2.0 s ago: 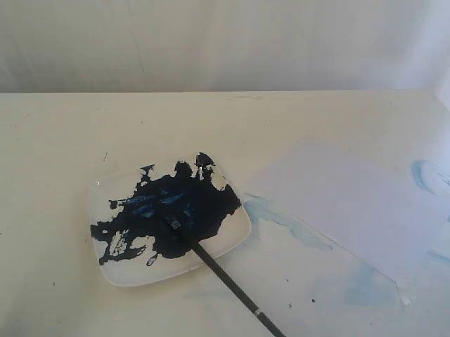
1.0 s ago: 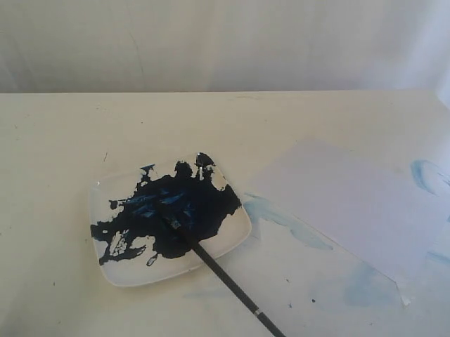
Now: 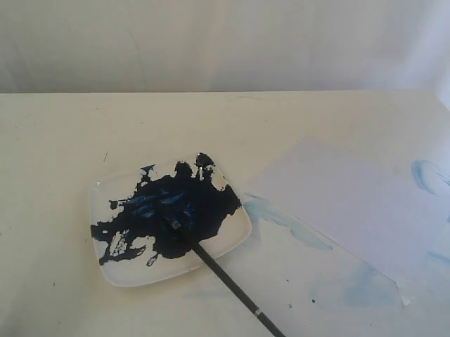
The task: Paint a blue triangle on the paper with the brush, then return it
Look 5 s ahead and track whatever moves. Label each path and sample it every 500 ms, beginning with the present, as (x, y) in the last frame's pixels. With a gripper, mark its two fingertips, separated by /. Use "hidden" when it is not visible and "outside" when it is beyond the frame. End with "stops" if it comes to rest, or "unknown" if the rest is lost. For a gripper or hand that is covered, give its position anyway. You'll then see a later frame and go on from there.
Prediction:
robot's right gripper: outside outside outside outside (370, 234)/(370, 234) (321, 252)/(321, 252) (359, 286)/(359, 286) (348, 328)/(348, 328) outside outside (277, 234)/(277, 234)

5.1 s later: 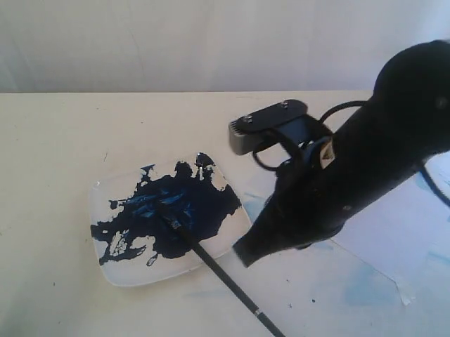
long black paintbrush: (226, 279) (227, 279) (228, 279) (236, 258) (243, 230) (245, 220) (245, 217) (245, 214) (243, 198) stops
robot's right gripper: (262, 244)/(262, 244) outside (236, 334)/(236, 334) (263, 301)/(263, 301) (283, 252)/(283, 252) (271, 226)/(271, 226) (279, 234)/(279, 234) (280, 235)/(280, 235) (282, 200)/(282, 200) (283, 186)/(283, 186) (268, 180)/(268, 180)

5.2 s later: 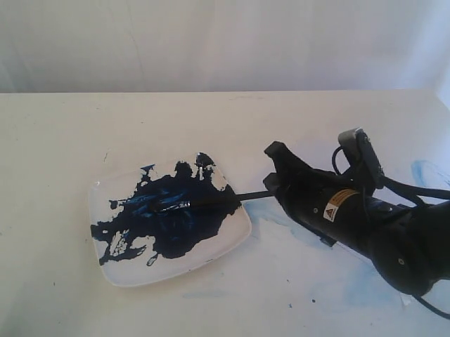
robot's right gripper: (267, 180)/(267, 180) (260, 173)/(265, 183) (255, 157)/(266, 181) (259, 176)/(272, 205) (258, 177)/(269, 205) (262, 180)/(271, 208) (258, 170)/(266, 198) (260, 173)/(268, 201) (259, 169)/(265, 197) (263, 172)/(268, 196) (264, 175)/(268, 193)

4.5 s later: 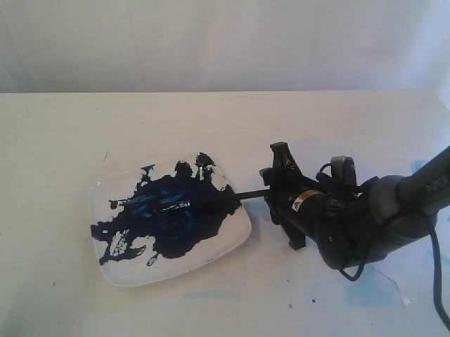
long black paintbrush: (243, 196) (242, 195) (242, 194) (240, 192) (238, 191) (234, 189) (233, 165) (226, 131) (204, 119) (185, 119) (188, 119)
robot's right gripper: (263, 172)/(268, 196) (264, 175)/(268, 193) (265, 176)/(268, 194) (264, 179)/(266, 190) (264, 182)/(266, 189) (259, 177)/(261, 184) (255, 152)/(258, 158) (240, 108)/(246, 112) (198, 108)/(206, 107) (176, 108)/(183, 104) (180, 108)/(186, 104)

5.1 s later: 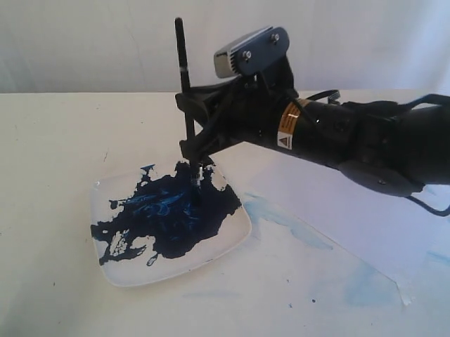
long black paintbrush: (188, 112) (231, 69) (349, 73) (393, 88) (400, 95) (396, 93) (395, 93) (414, 98) stops
robot's left gripper: outside outside outside outside outside outside (49, 21)/(51, 21) (265, 75)/(267, 75) (318, 138)/(320, 138) (280, 80)/(282, 82) (211, 73)/(213, 75)
robot's right gripper: (180, 92)/(187, 88) (232, 24)/(241, 20) (358, 20)/(368, 17) (406, 36)/(417, 35) (418, 42)/(428, 42) (405, 43)/(415, 43) (407, 47)/(417, 47) (430, 47)/(440, 48) stops

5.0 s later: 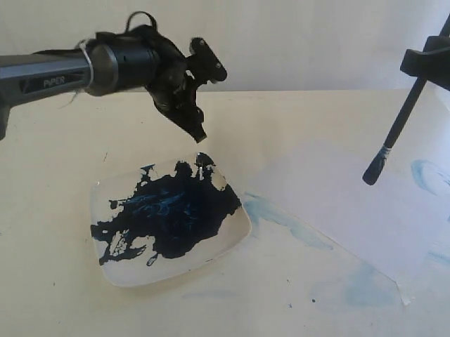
long black paintbrush: (413, 96) (413, 96) (407, 95) (400, 94) (393, 91) (387, 87) (387, 87) (377, 85) (367, 84) (360, 86) (359, 93)
robot's left gripper: (211, 73)/(213, 75) (286, 135)/(287, 136) (287, 134)/(288, 135) (285, 142)/(286, 143) (281, 143)/(282, 145) stops
robot's right gripper: (430, 43)/(440, 45) (430, 43)/(440, 44) (420, 47)/(430, 48) (412, 51)/(421, 52) (398, 51)/(407, 52) (398, 50)/(407, 50) (398, 50)/(406, 50) (380, 56)/(389, 56) (370, 51)/(378, 50) (359, 69)/(367, 68) (357, 74)/(364, 73)

